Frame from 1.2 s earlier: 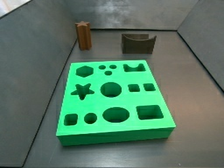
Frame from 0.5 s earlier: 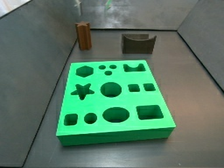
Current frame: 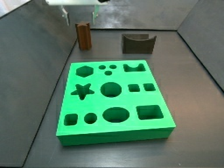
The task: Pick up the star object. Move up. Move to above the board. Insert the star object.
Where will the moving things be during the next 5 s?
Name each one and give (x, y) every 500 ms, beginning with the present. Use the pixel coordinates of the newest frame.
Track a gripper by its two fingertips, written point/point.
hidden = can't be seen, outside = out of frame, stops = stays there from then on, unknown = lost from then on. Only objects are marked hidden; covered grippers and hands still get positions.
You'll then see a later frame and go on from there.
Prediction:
brown star peg: (84, 36) (83, 36) (85, 37) (84, 36) (83, 29) (82, 20) hidden hidden hidden hidden hidden
gripper: (93, 25)/(71, 25) (90, 34)/(77, 35) (90, 35)/(80, 35) (89, 35)/(80, 36) (89, 28)/(79, 28) (87, 17)/(77, 18) (84, 1)/(73, 2) outside outside outside outside

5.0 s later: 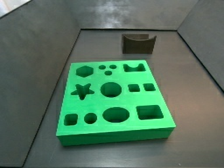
brown star peg: hidden hidden (97, 3) (84, 20) (69, 47) (68, 56) (74, 69) (78, 74) (76, 75) (75, 75) (74, 76)
gripper: outside outside outside (91, 15)/(71, 14) (78, 46)/(60, 45) (76, 57)/(59, 55) (82, 72)/(65, 69) (86, 77)/(70, 73) (83, 78)/(68, 73) (82, 79)/(69, 73) (79, 81)/(66, 75)

